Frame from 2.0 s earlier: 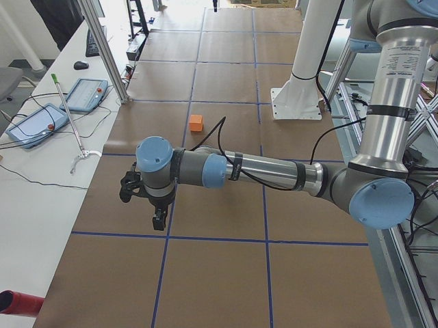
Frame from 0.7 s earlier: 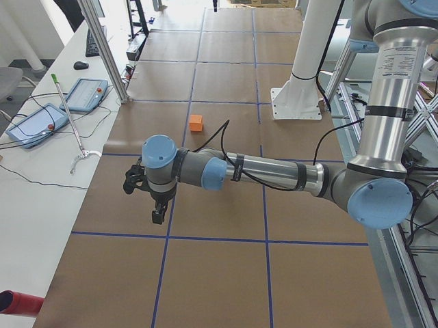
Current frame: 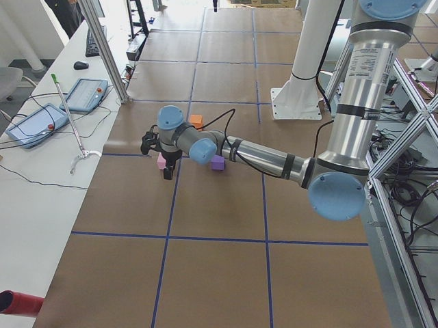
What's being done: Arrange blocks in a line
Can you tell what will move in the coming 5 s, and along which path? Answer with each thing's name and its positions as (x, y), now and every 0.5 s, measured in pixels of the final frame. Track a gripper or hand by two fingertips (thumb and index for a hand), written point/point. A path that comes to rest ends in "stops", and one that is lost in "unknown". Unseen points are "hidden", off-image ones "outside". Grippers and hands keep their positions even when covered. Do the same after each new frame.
orange cube: (196, 123) (196, 123) (196, 123) (196, 123) (196, 123) (196, 123) (196, 123) (196, 123) (191, 129) (187, 135) (185, 143)
human hand on the left: outside (49, 13)/(47, 17) (40, 13)/(38, 18) (37, 16)/(36, 20) (34, 22)/(34, 26) (28, 28)/(26, 32) outside outside outside (9, 60)/(6, 64) outside
human hand on the right: outside outside outside outside (77, 16)/(79, 20) (71, 18)/(74, 22) (60, 22)/(62, 26) (47, 26)/(50, 30) (48, 29)/(51, 33) (50, 32)/(52, 37) (45, 36)/(48, 41)
robot's left gripper: (170, 179)/(175, 160) (179, 144)/(183, 129) (194, 123)/(195, 110) (201, 123)/(203, 111) (198, 125)/(201, 113) (193, 126)/(196, 115) (192, 127)/(195, 116) (193, 130)/(195, 121) (190, 124)/(192, 117) (180, 130)/(183, 122) (183, 155)/(186, 146)

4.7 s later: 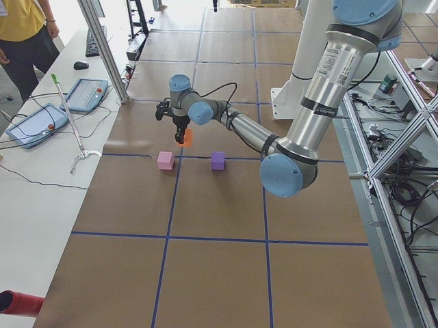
orange cube: (185, 137) (186, 148) (187, 158) (191, 158) (191, 159) (192, 161) (192, 161) (192, 161) (192, 161) (192, 161) hidden
human hand on the left: (9, 60)/(6, 64) outside outside outside outside outside outside outside (32, 58)/(29, 62) (27, 62)/(24, 66) (18, 70)/(16, 74)
human hand on the right: (51, 33)/(53, 38) (41, 38)/(44, 44) (30, 44)/(34, 50) (13, 56)/(17, 61) (21, 53)/(25, 58) (29, 49)/(32, 54) (34, 44)/(38, 49) (40, 40)/(43, 44) (44, 37)/(49, 40) (45, 37)/(52, 39) outside
robot's left gripper: (181, 144)/(184, 136) (184, 160)/(186, 151) (184, 164)/(186, 155) (188, 164)/(190, 155) (189, 165)/(191, 156) (189, 166)/(191, 158) (189, 168)/(191, 156) (189, 167)/(191, 152) (185, 160)/(188, 144) (175, 161)/(180, 144) (161, 197)/(172, 178)

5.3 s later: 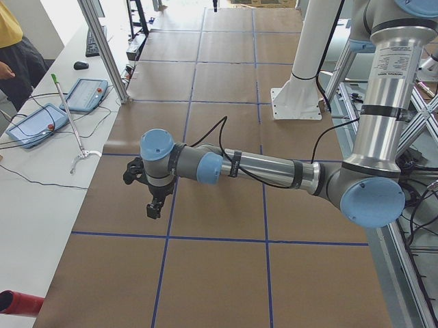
human hand on the left: (14, 74)/(12, 78) (14, 75)/(12, 79) (15, 76)/(12, 80) (17, 75)/(14, 79) (24, 69)/(21, 72) (29, 63)/(26, 67) (33, 58)/(29, 62) (35, 62)/(32, 66) (43, 71)/(41, 75) (45, 81)/(43, 86) (38, 84)/(36, 89)
robot's left gripper: (158, 215)/(170, 194) (165, 230)/(176, 207) (178, 247)/(186, 222) (180, 254)/(188, 227) (182, 254)/(189, 228) (191, 258)/(195, 231) (187, 253)/(188, 226) (180, 249)/(181, 222) (176, 242)/(178, 216) stops

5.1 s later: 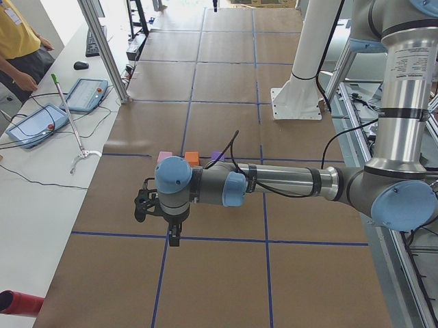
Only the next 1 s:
human hand on the left: (36, 85)/(34, 90) (40, 72)/(37, 77) (44, 59)/(41, 64)

